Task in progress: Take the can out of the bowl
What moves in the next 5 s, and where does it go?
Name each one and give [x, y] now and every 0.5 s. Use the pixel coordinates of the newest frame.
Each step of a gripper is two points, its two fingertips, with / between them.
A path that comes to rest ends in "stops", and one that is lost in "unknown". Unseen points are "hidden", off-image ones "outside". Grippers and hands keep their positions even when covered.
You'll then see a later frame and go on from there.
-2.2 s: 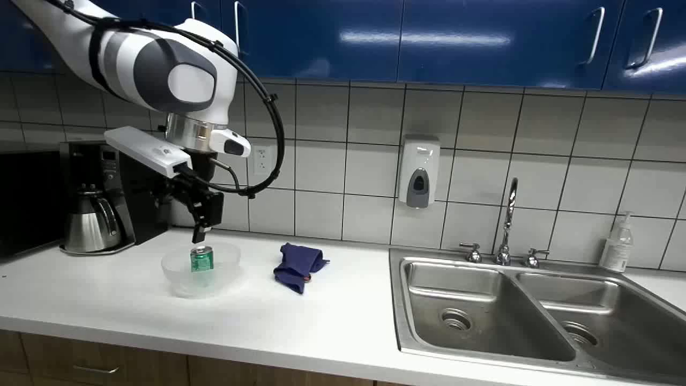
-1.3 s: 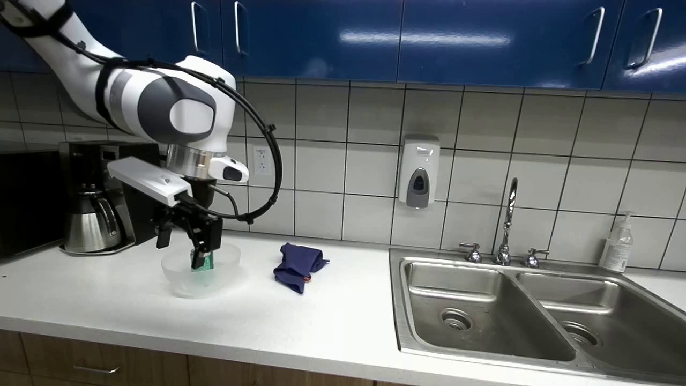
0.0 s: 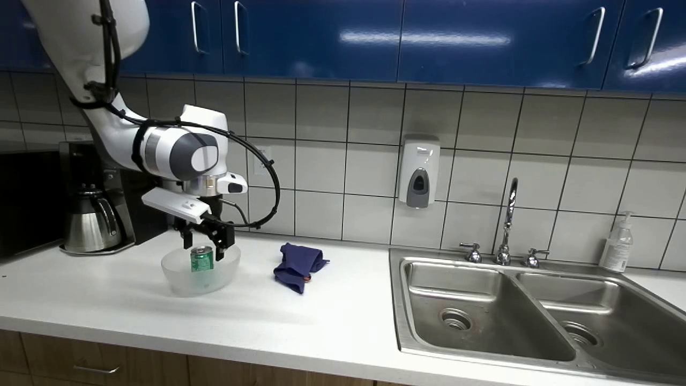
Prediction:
gripper: [220, 259]/[189, 249] [218, 254]/[188, 247] [218, 251]/[189, 246] [214, 259]/[184, 254] [210, 265]/[180, 261] [213, 267]/[183, 265] [215, 266]/[185, 263] [220, 267]/[190, 265] [219, 267]/[189, 265] [219, 268]/[190, 266] [216, 267]/[195, 266]

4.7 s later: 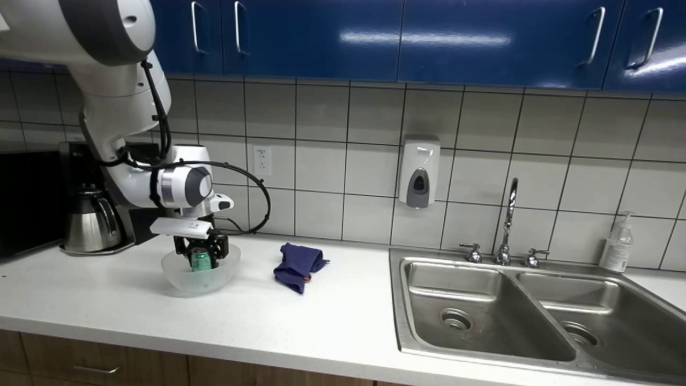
green soda can: [203, 267] [207, 263] [218, 241] [231, 222] [251, 227] [267, 241] [259, 262] [261, 287] [264, 301] stops
gripper: [216, 268]/[195, 267] [219, 263]/[199, 262] [231, 243]/[211, 241] [243, 223]/[224, 221] [261, 228]/[242, 227] [281, 245]/[263, 244] [274, 265]/[253, 264] [275, 291]/[254, 287] [277, 307]/[256, 301] [280, 305]/[251, 298] [272, 295]/[242, 289]

